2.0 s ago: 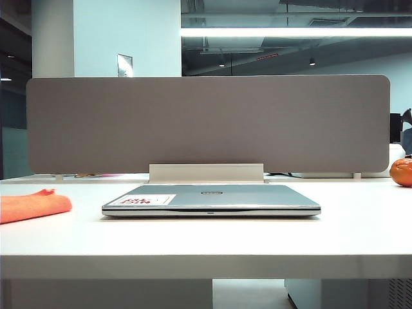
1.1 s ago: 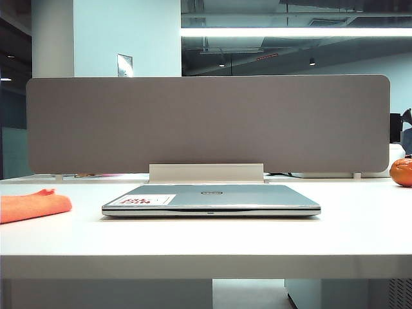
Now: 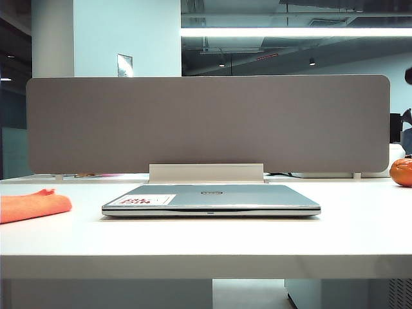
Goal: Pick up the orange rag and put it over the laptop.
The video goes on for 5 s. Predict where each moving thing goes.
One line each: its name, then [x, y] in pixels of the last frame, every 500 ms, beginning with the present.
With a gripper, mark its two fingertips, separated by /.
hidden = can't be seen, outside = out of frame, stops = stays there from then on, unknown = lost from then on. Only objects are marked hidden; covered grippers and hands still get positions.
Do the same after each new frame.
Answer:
orange rag: [31, 206] [31, 206] [31, 206] [31, 206] [31, 206] [31, 206] [31, 206] [31, 206] [32, 204] [46, 180] [103, 135]
robot's left gripper: outside outside outside outside outside outside outside outside outside [42, 139]/[44, 136] [94, 43]/[95, 40]

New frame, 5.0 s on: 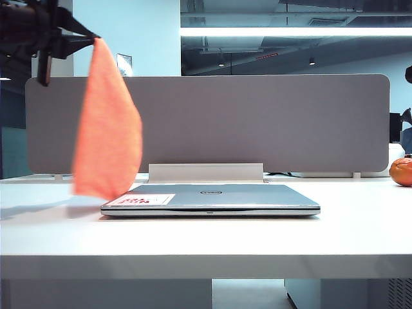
orange rag: [106, 133] [140, 131] [176, 154] [194, 177] [194, 184] stops
robot's left gripper: [96, 41]/[97, 38] [140, 45]/[141, 42] [184, 78]/[185, 75] [221, 138]/[222, 135] [204, 180]/[221, 159] [183, 167]/[204, 153] [151, 143]/[161, 141] [128, 81]/[130, 81] [73, 59]/[76, 59] [30, 91]/[34, 90] outside

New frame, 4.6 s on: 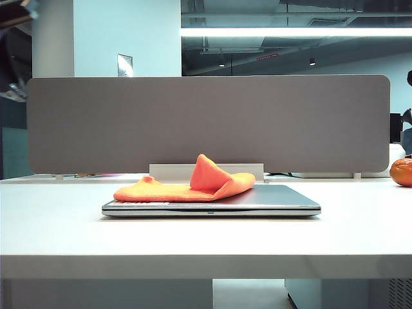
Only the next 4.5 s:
robot's left gripper: [19, 95]/[23, 95] outside outside outside outside stops

